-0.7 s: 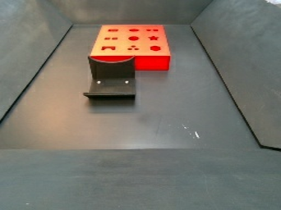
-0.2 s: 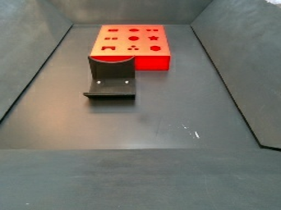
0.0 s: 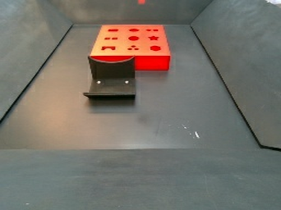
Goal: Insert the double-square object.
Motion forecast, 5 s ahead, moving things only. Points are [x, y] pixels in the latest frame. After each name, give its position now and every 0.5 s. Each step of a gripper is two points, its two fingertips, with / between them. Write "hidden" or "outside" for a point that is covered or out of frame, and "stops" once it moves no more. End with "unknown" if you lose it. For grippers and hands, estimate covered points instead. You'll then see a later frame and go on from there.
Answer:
red double-square peg: hidden [131, 4] [131, 4] [132, 4] [130, 4] [120, 5] [109, 6] [106, 10] [106, 14] [109, 17] [110, 19]
robot gripper: outside outside outside outside outside outside outside [103, 5]/[105, 3] [105, 7]/[107, 4] [108, 9]/[109, 7] [109, 12]/[110, 9]

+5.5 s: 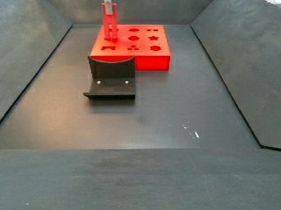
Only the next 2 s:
red double-square peg: [110, 21] [111, 22] [110, 23] [108, 30] [111, 37]
robot gripper: [109, 14]/[110, 11] [110, 14]/[111, 12] [108, 16]/[110, 13] [106, 23]/[108, 21] [110, 32]/[111, 29]

